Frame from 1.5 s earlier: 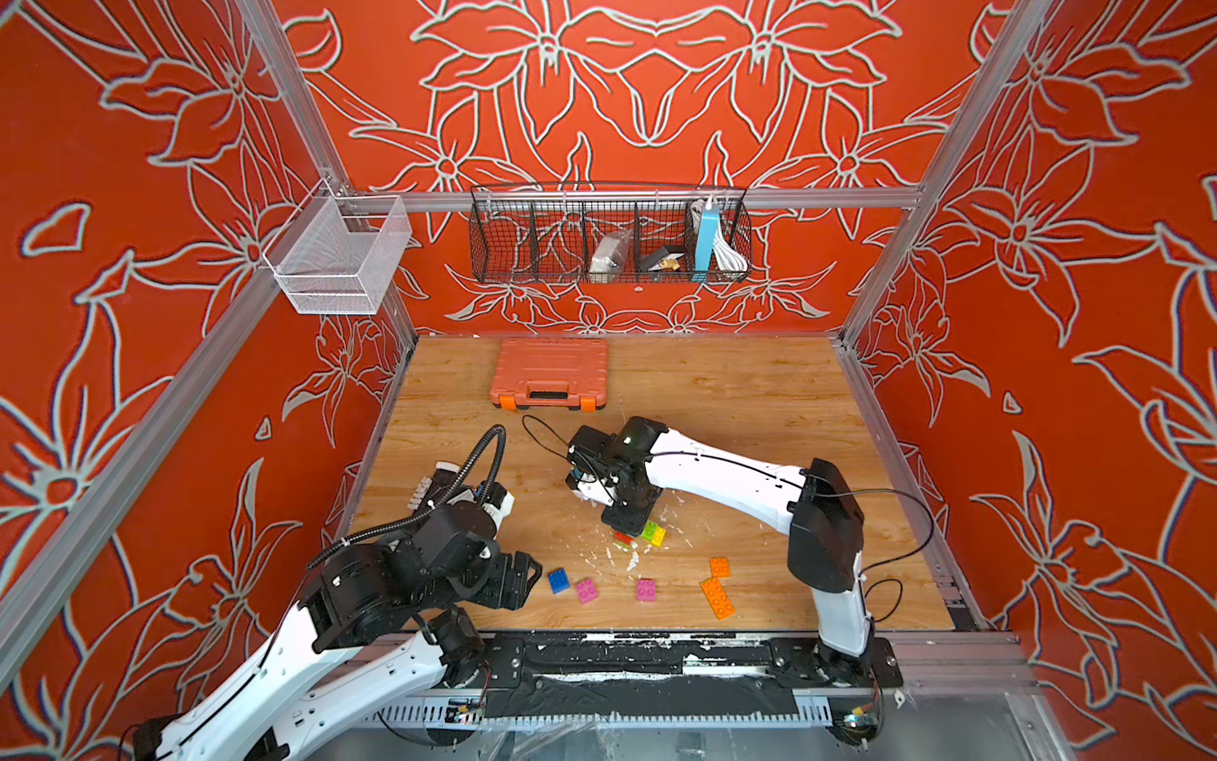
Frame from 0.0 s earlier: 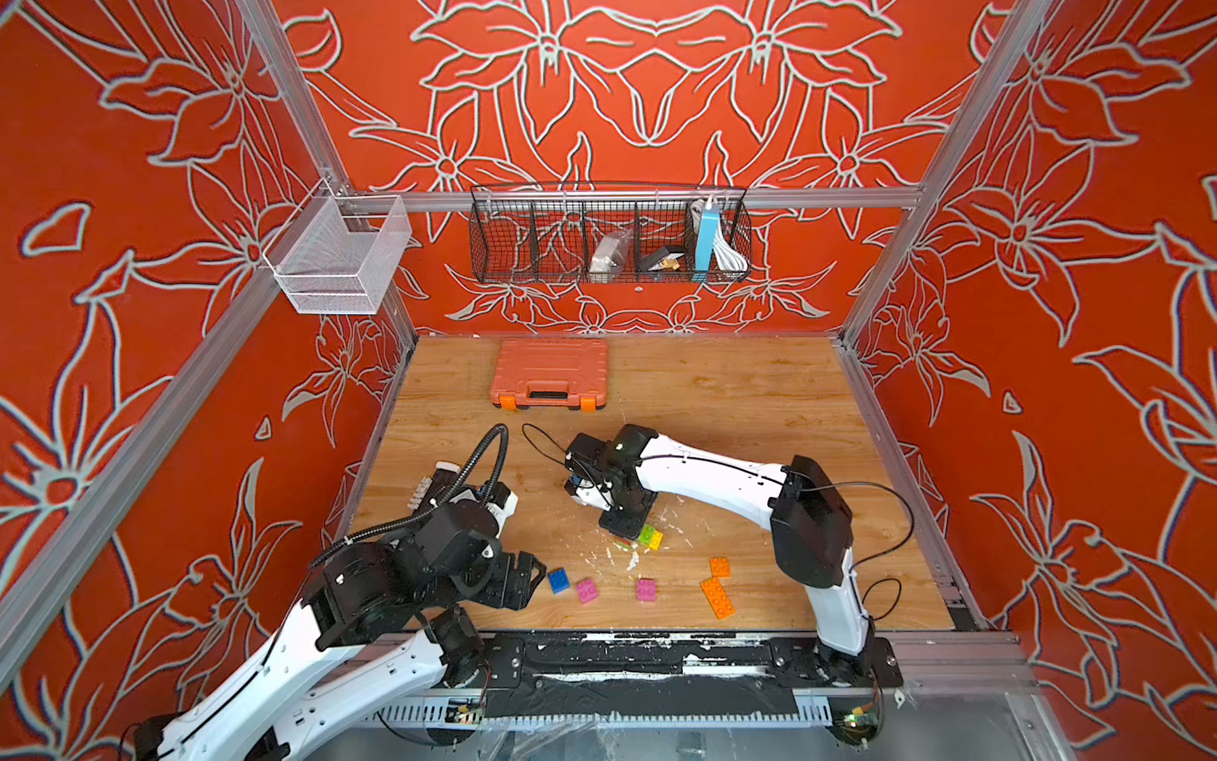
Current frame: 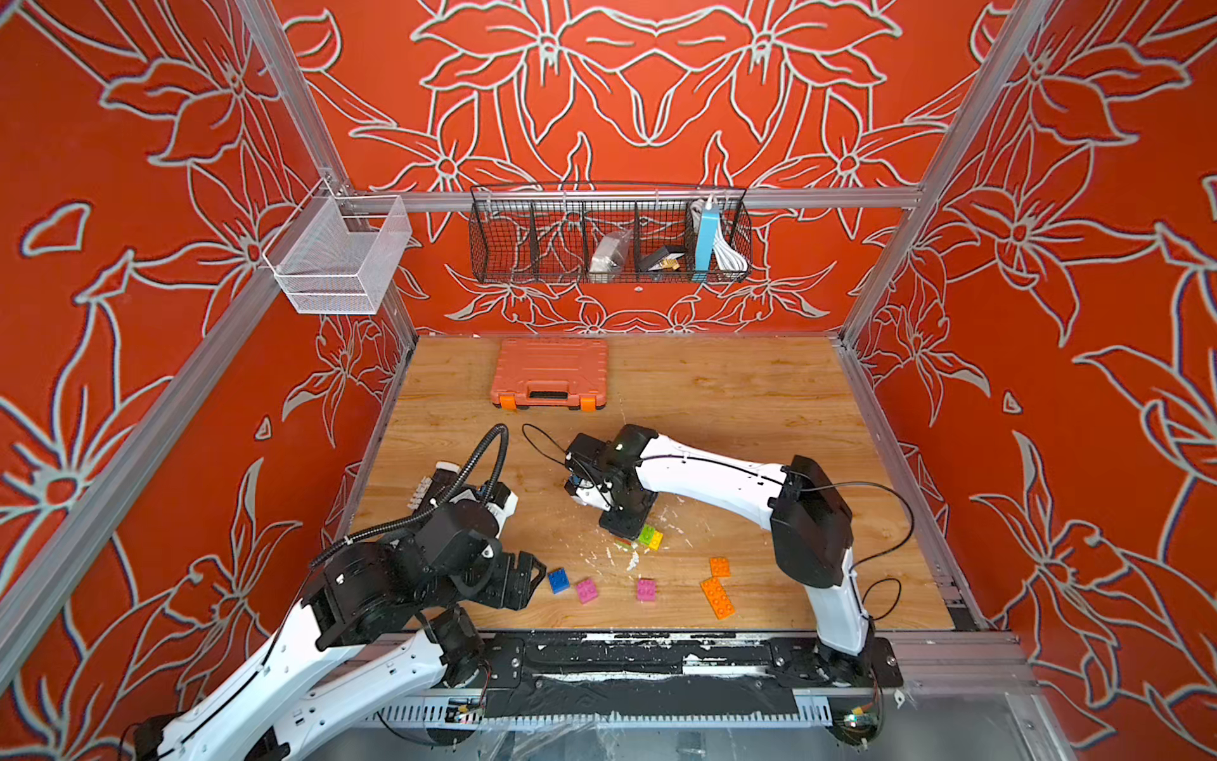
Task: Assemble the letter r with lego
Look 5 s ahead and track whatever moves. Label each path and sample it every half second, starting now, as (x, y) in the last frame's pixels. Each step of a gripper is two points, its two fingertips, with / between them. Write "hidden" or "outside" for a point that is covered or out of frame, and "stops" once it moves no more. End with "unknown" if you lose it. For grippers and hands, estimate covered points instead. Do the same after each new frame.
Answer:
green, red and yellow lego assembly: (637, 537) (637, 537) (637, 537) (638, 536) (647, 533) (657, 529) (648, 513) (624, 491) (607, 481) stops
robot's right gripper: (625, 535)/(632, 521) (625, 535)/(632, 521) (627, 536)/(633, 523) (627, 537)/(634, 524) (627, 537)/(634, 524) (630, 527)/(639, 516) (652, 503)/(662, 498) (620, 469)/(626, 470) (613, 462)/(622, 467) (628, 462)/(647, 465) (673, 516)/(695, 508)

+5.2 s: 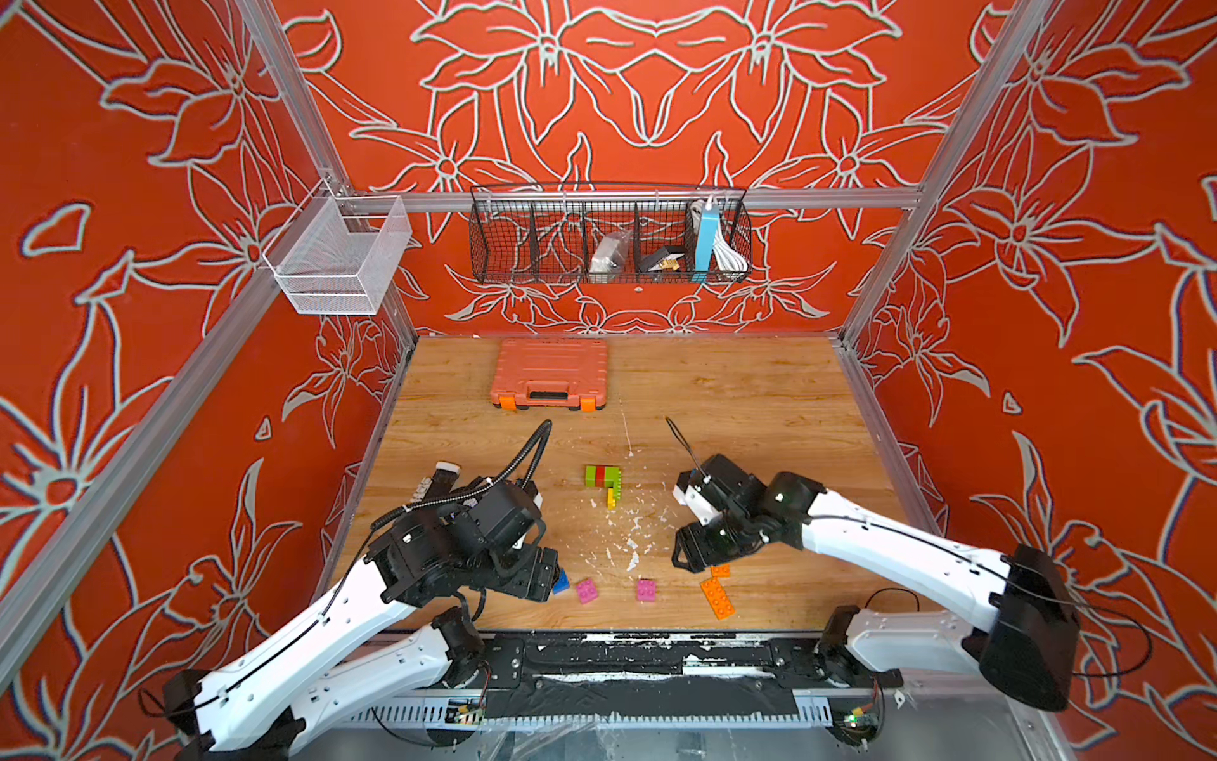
robot's left gripper: (509, 563)/(557, 575) (476, 572)/(527, 578) (439, 591)/(492, 592) (439, 594)/(491, 596) stops
robot's right gripper: (675, 560)/(701, 552) (615, 590)/(642, 575) (584, 596)/(611, 579) (573, 597)/(598, 581) (578, 595)/(601, 580) (579, 597)/(599, 583) (577, 595)/(597, 581) (579, 594)/(596, 582) (574, 589)/(587, 581) (544, 577)/(558, 568) (550, 579)/(564, 571)

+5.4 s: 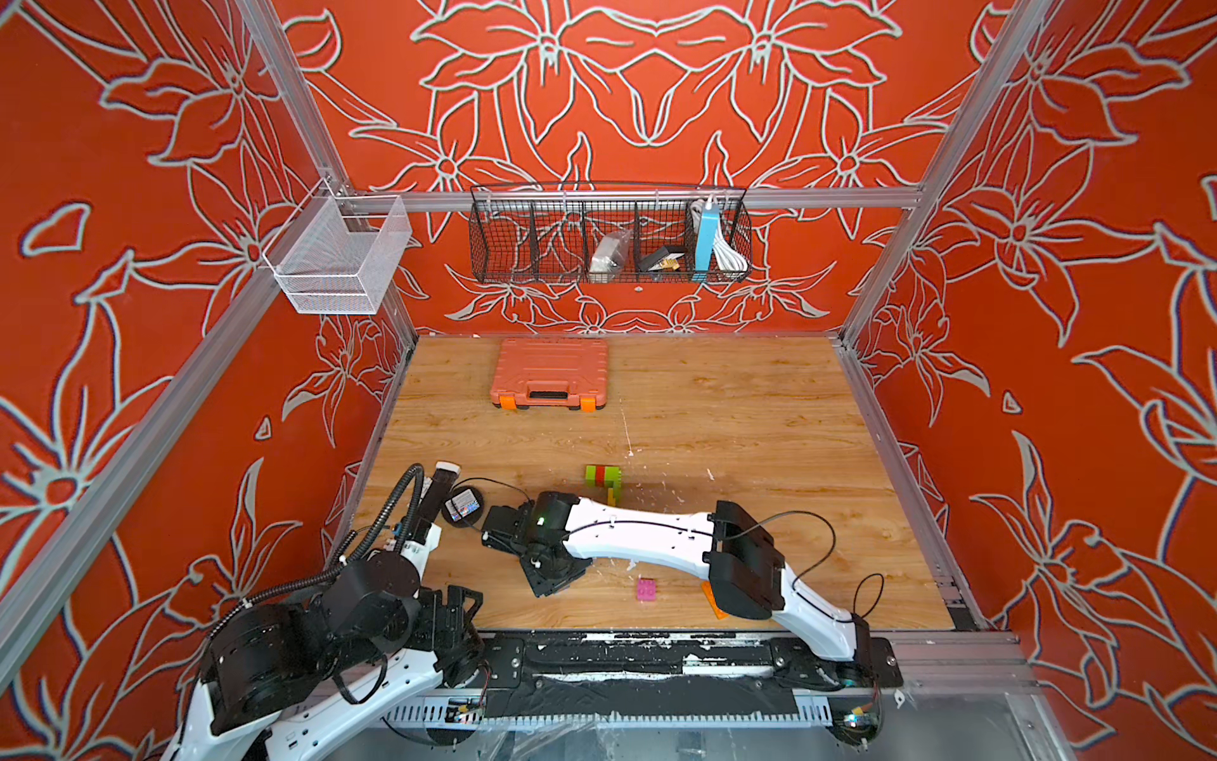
blue lego brick: hidden (559, 582) (559, 582) (559, 582) (568, 576) (600, 557) (610, 554) hidden hidden (629, 540) (629, 540)
pink lego brick: hidden (559, 580) (559, 580) (559, 580) (568, 574) (600, 554) (610, 550) hidden hidden (629, 535) (629, 535)
robot's left gripper: (432, 595)/(481, 599) (433, 595)/(482, 600) (432, 595)/(480, 602) (432, 596)/(479, 602) (432, 595)/(479, 603) (439, 596)/(487, 604) (476, 582)/(523, 592) (481, 583)/(528, 594) (482, 582)/(530, 592) (490, 577)/(538, 587) (490, 576)/(538, 586)
robot's right gripper: (552, 582)/(566, 574) (550, 580)/(564, 573) (550, 579)/(564, 573) (557, 580)/(571, 573) (559, 577)/(573, 571) (602, 550)/(616, 546) (607, 550)/(620, 545) (613, 552)/(644, 539) (651, 540)/(683, 526) (704, 593)/(734, 583) (706, 595)/(727, 587)

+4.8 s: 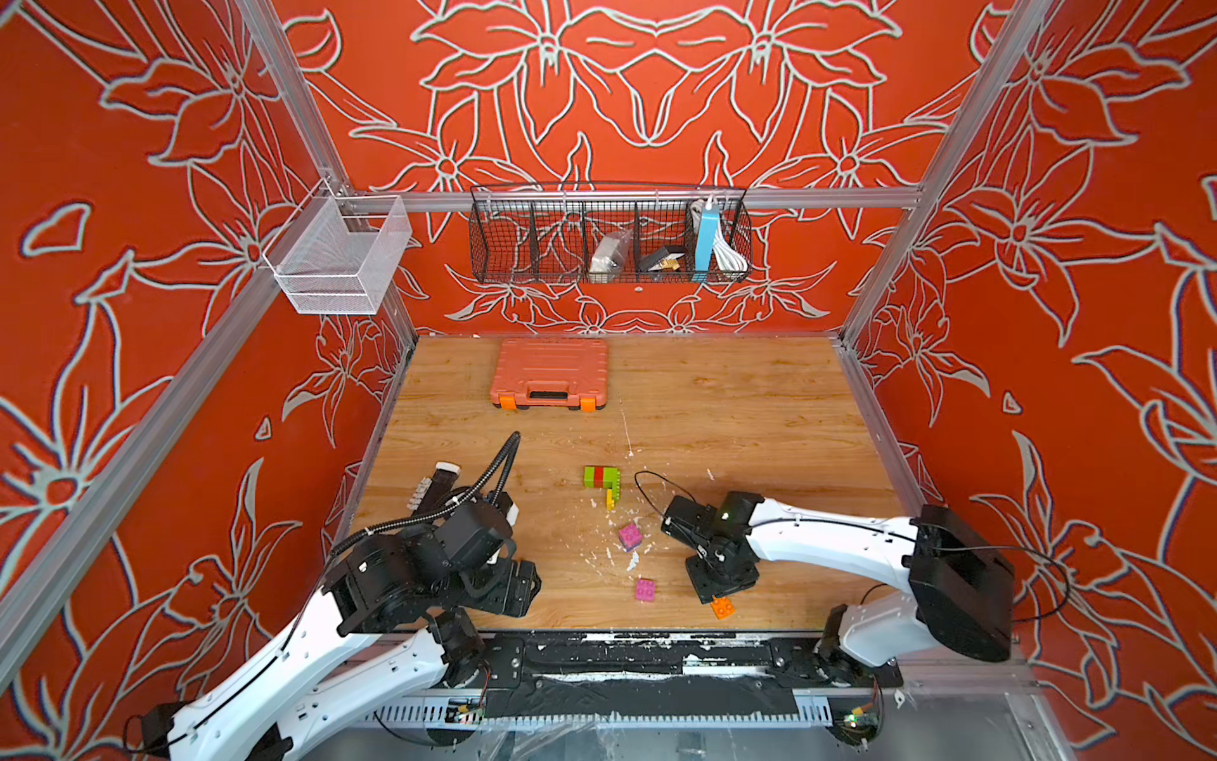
long orange lego brick: (717, 597) (719, 597) (720, 589) (715, 552) hidden hidden hidden hidden hidden hidden hidden
robot's right gripper: (703, 594)/(727, 585) (713, 601)/(729, 594) (715, 603)/(727, 597) (704, 550)/(718, 548) (714, 552)/(729, 553) (715, 547)/(730, 549) (715, 548)/(729, 550) (717, 543)/(732, 545) (721, 541)/(736, 543) (714, 524)/(728, 527) (706, 523)/(720, 523)

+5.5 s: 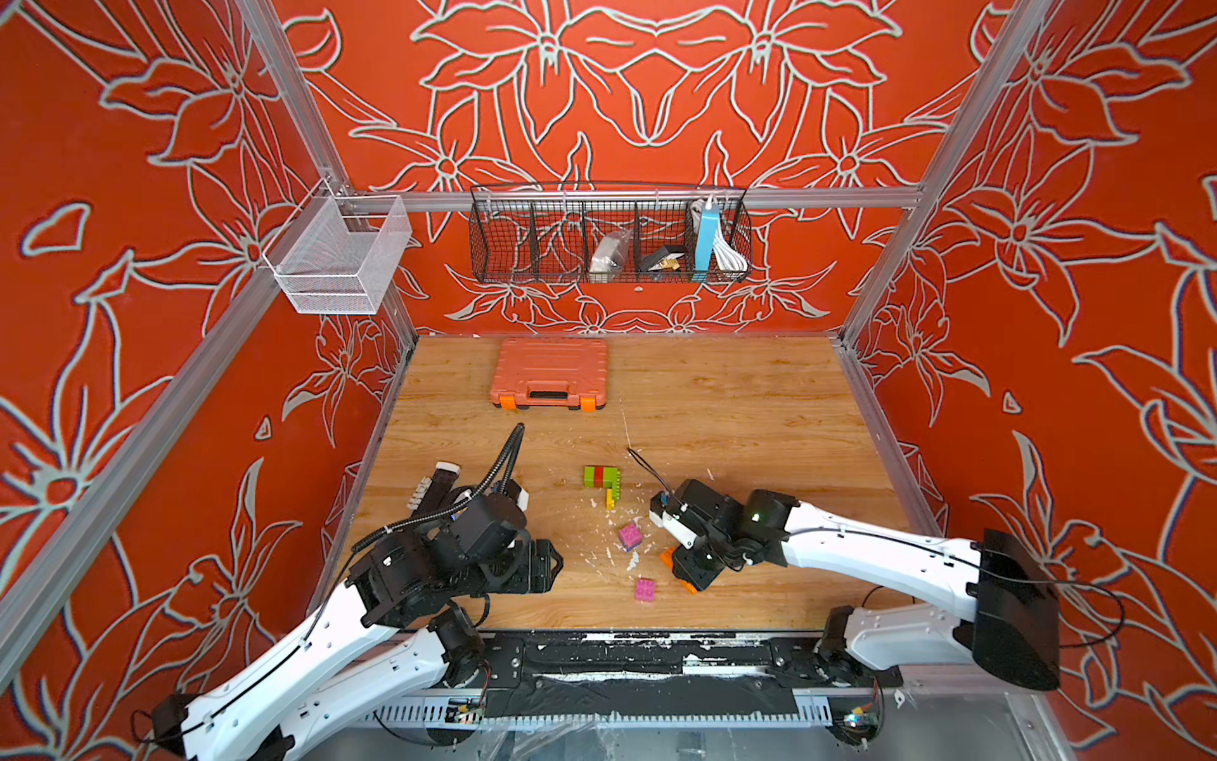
pink lego brick: (646, 590) (646, 590) (645, 591) (645, 592) (635, 586) (626, 581) (624, 580) (624, 580) (624, 580) (624, 580) hidden
long orange lego brick: (681, 571) (669, 572) (657, 573) (645, 575) (625, 558) (605, 542) (619, 560) stops
robot's left gripper: (518, 565)/(561, 564) (513, 574)/(550, 565) (513, 565)/(553, 556) (509, 564)/(550, 556) (505, 566)/(546, 558) (504, 566)/(545, 558) (502, 567)/(543, 559) stops
robot's right gripper: (677, 571)/(687, 561) (667, 574)/(669, 559) (670, 596)/(669, 580) (658, 591)/(659, 576) (640, 583)/(644, 569) (596, 543)/(604, 531) (648, 583)/(653, 569) (641, 590)/(645, 575) (638, 589)/(641, 574) stops

